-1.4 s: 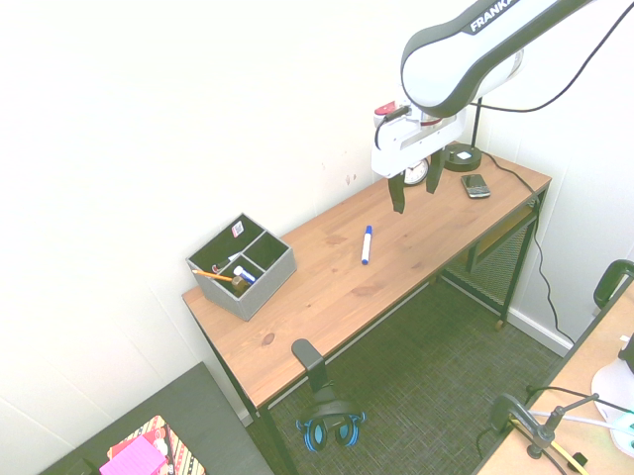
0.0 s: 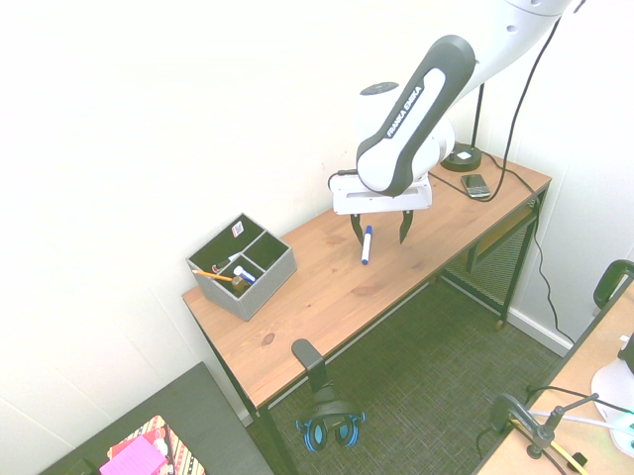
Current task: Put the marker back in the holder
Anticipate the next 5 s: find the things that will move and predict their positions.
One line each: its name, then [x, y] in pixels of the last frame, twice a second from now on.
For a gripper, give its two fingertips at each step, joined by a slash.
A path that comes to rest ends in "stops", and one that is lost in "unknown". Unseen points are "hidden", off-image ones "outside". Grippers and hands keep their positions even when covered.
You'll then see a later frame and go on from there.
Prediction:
white marker with blue cap: [367, 244] [367, 244] [367, 244] [365, 244] [347, 242] [316, 239] [285, 235] [271, 247] [262, 257] [262, 260] [265, 262]
robot gripper: [363, 244]/[401, 242] [354, 254]/[391, 253] [351, 256]/[381, 255] [355, 257]/[371, 256] [341, 254]/[349, 254] [310, 247]/[318, 248] [280, 239]/[287, 241] [266, 250]/[274, 253] [255, 258]/[264, 263] [246, 253]/[267, 262] [251, 239]/[284, 249]

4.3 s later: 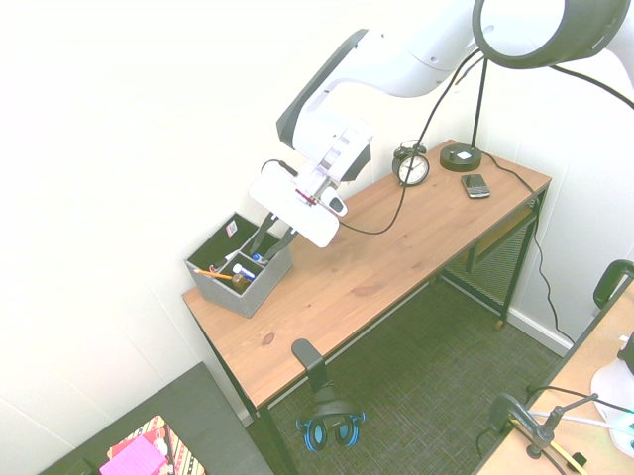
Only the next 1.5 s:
robot gripper: [249, 254]/[265, 261] [241, 251]/[271, 262] [278, 210]/[317, 215] [352, 207]/[382, 193]

